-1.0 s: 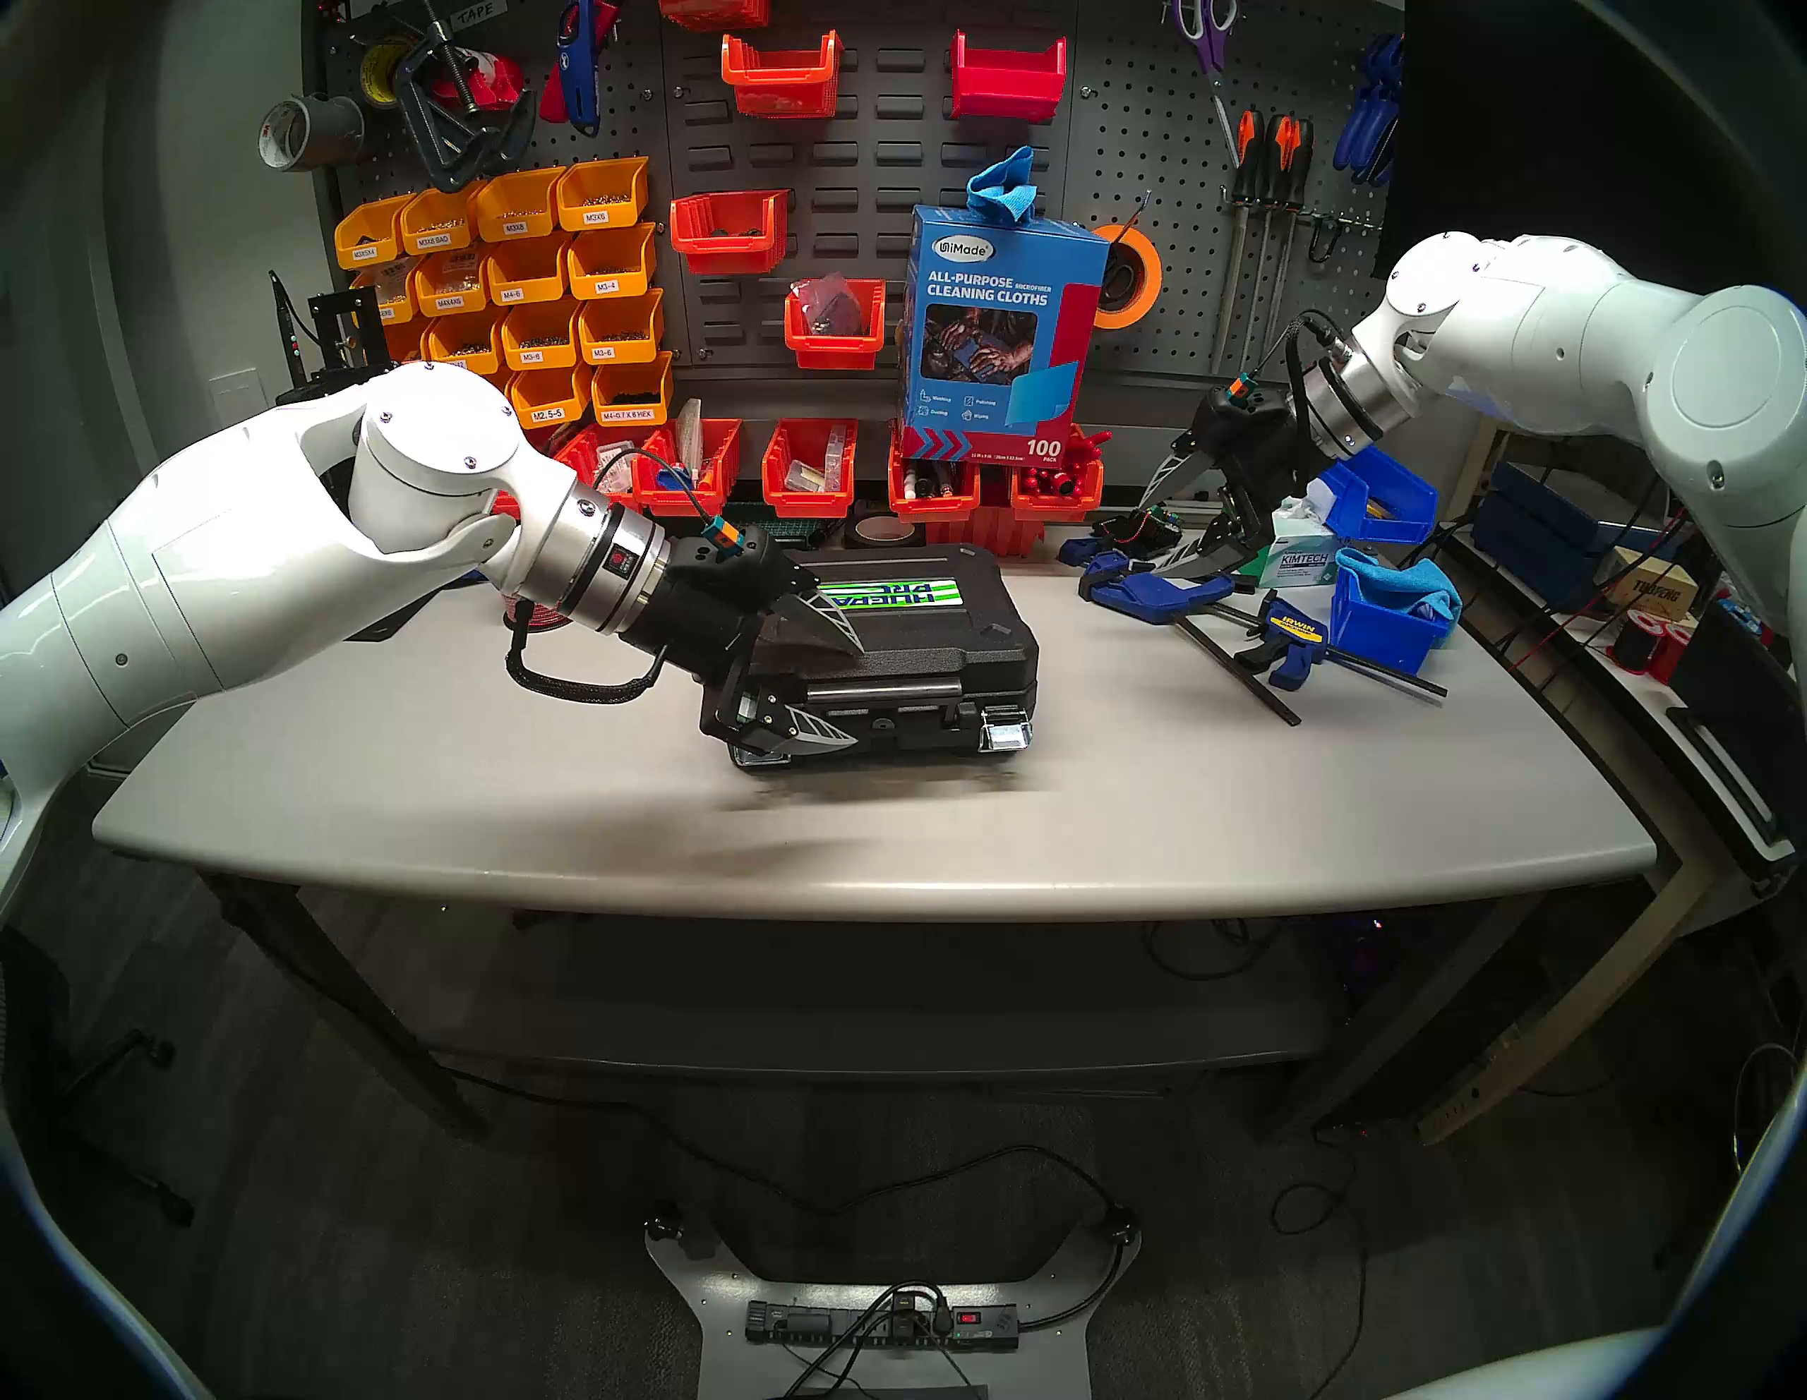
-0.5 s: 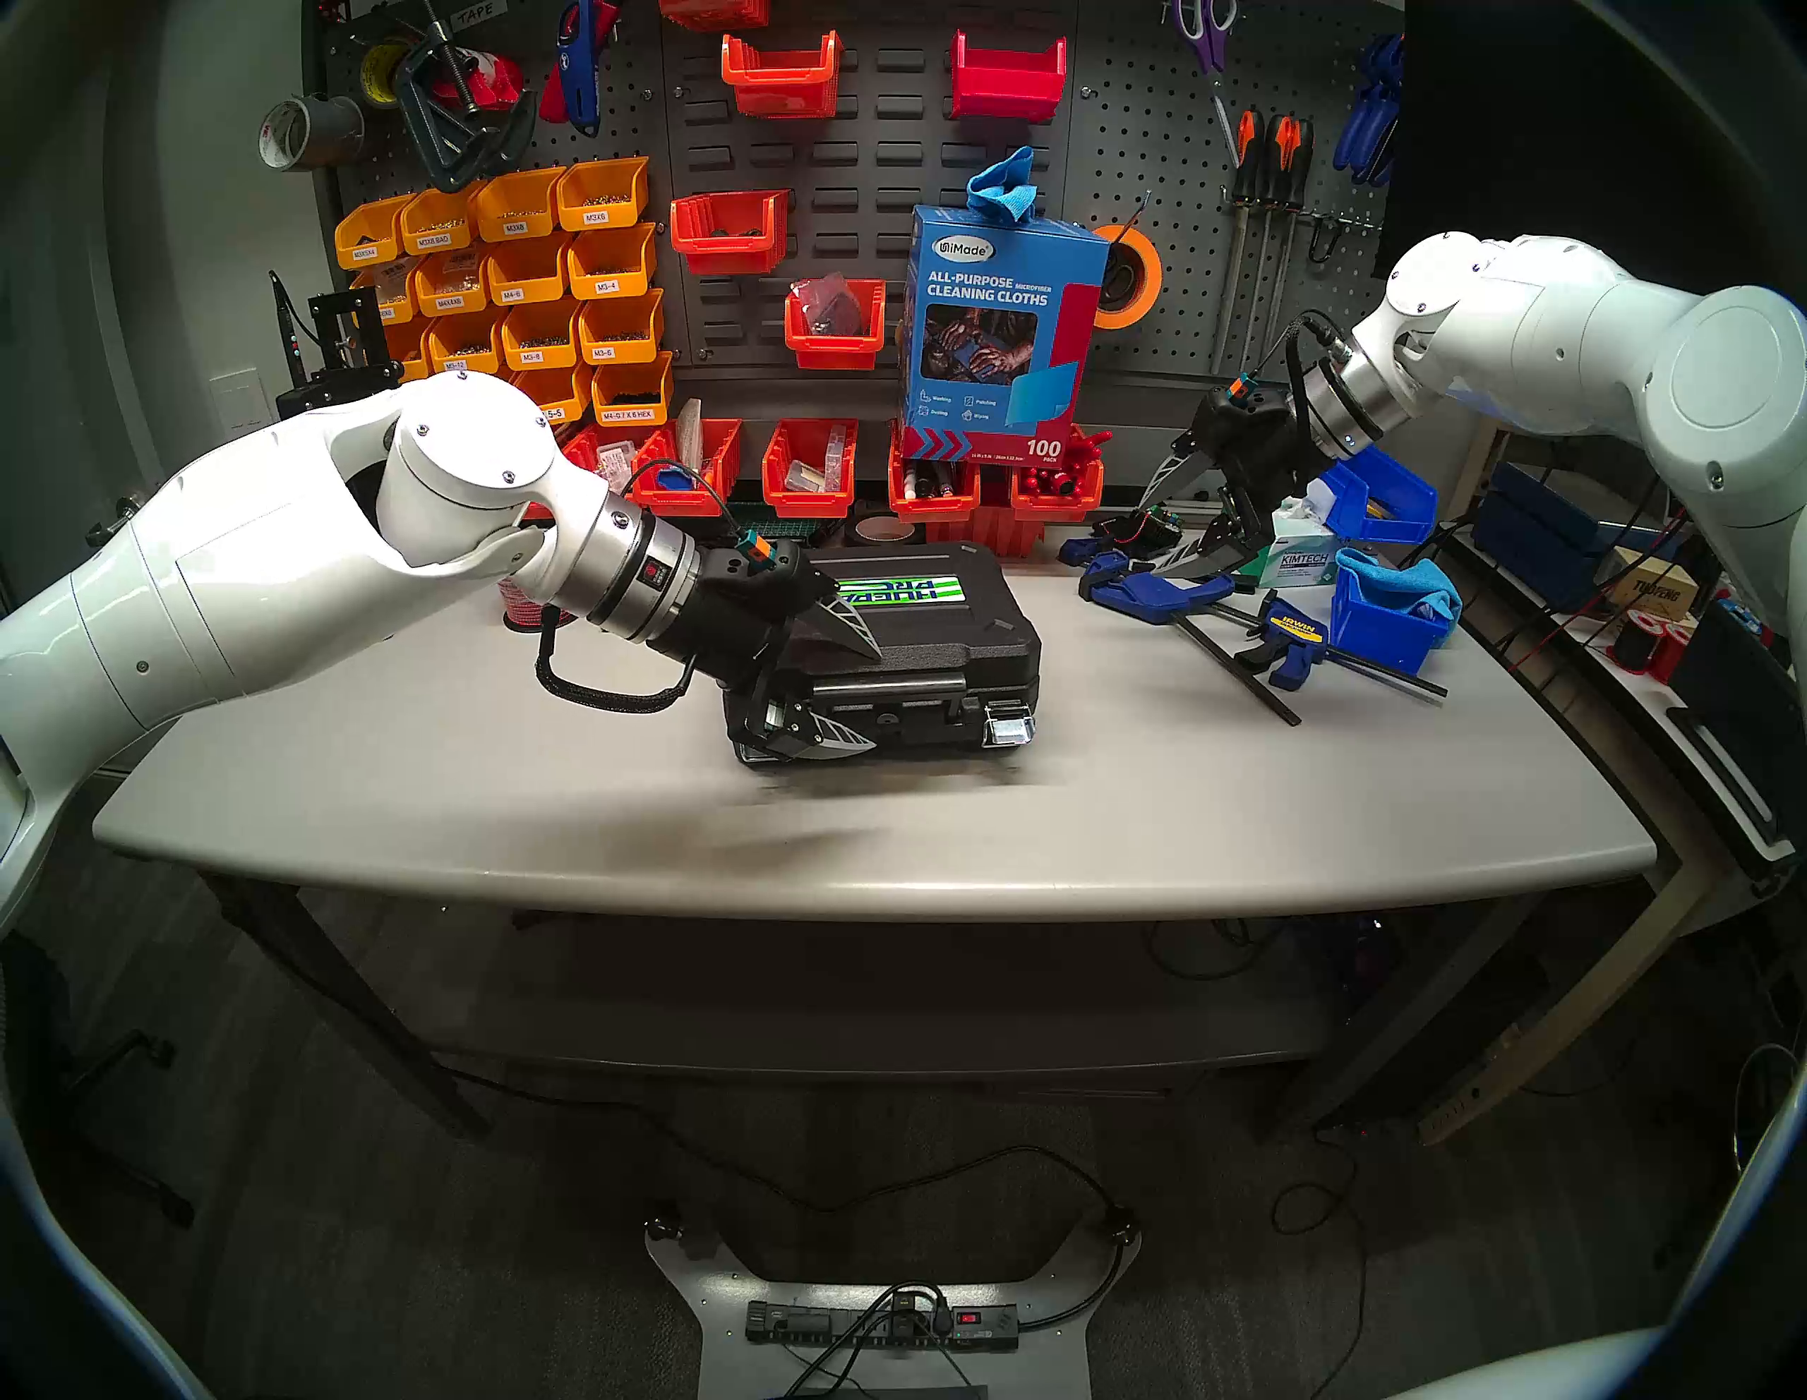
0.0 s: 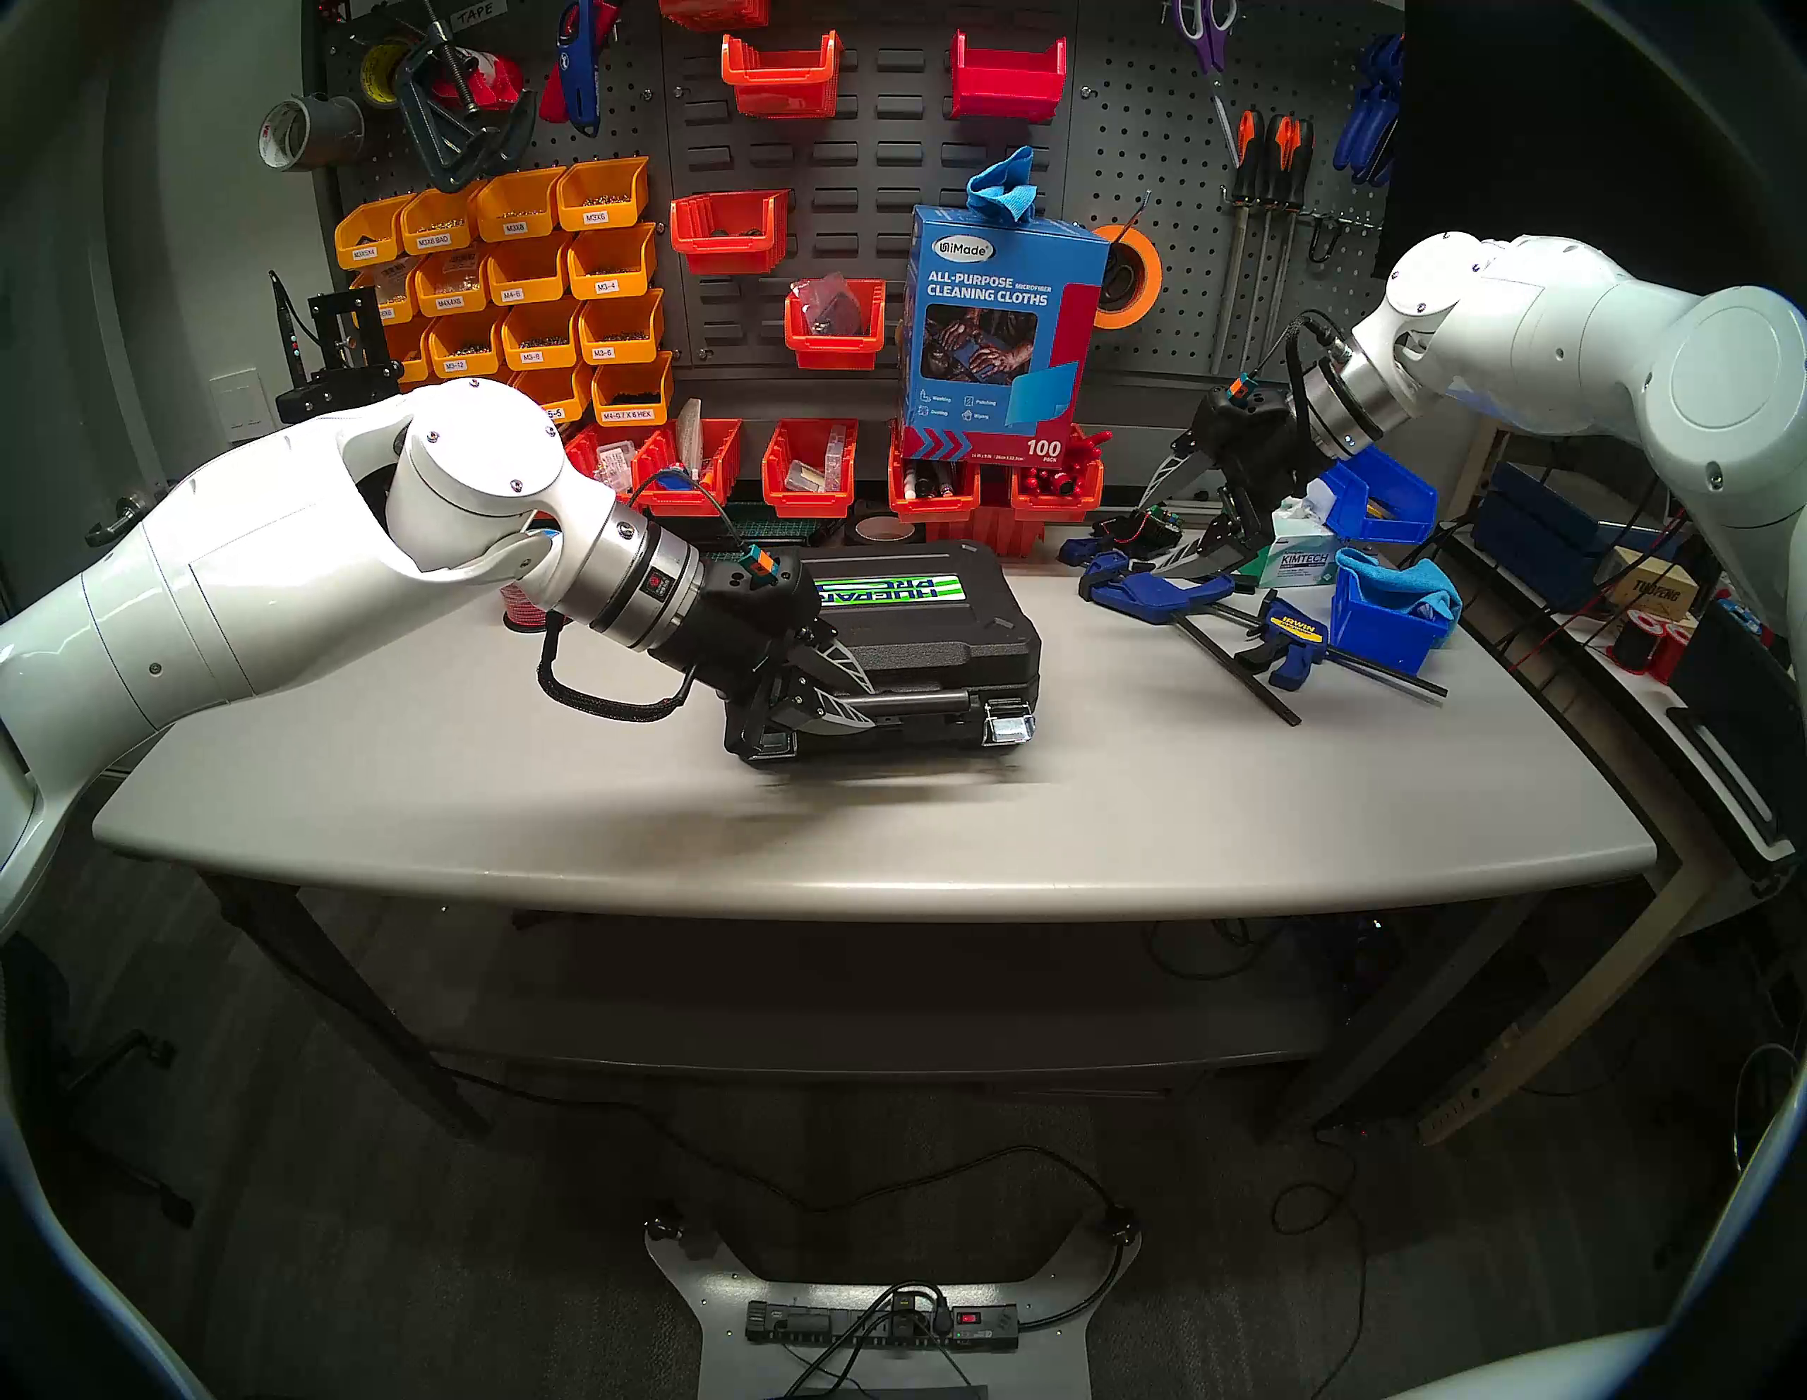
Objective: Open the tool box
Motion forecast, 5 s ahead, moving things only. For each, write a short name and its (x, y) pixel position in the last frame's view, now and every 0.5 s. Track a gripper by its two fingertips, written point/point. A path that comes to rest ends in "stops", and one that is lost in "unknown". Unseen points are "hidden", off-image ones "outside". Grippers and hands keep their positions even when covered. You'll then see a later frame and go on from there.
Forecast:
black plastic tool box: (881, 652) (887, 651) (892, 649) (892, 635) (836, 590) (813, 570) (797, 561) (747, 635) (713, 697) stops
robot's left gripper: (840, 647)/(828, 721) (833, 677)/(831, 688) (832, 653)/(831, 659) (826, 559)/(825, 566) (772, 415)/(773, 421) (732, 331)/(734, 336) (719, 307)/(722, 311) (689, 384)/(691, 387) (691, 415)/(692, 416) (699, 450)/(701, 451) (708, 414)/(708, 416)

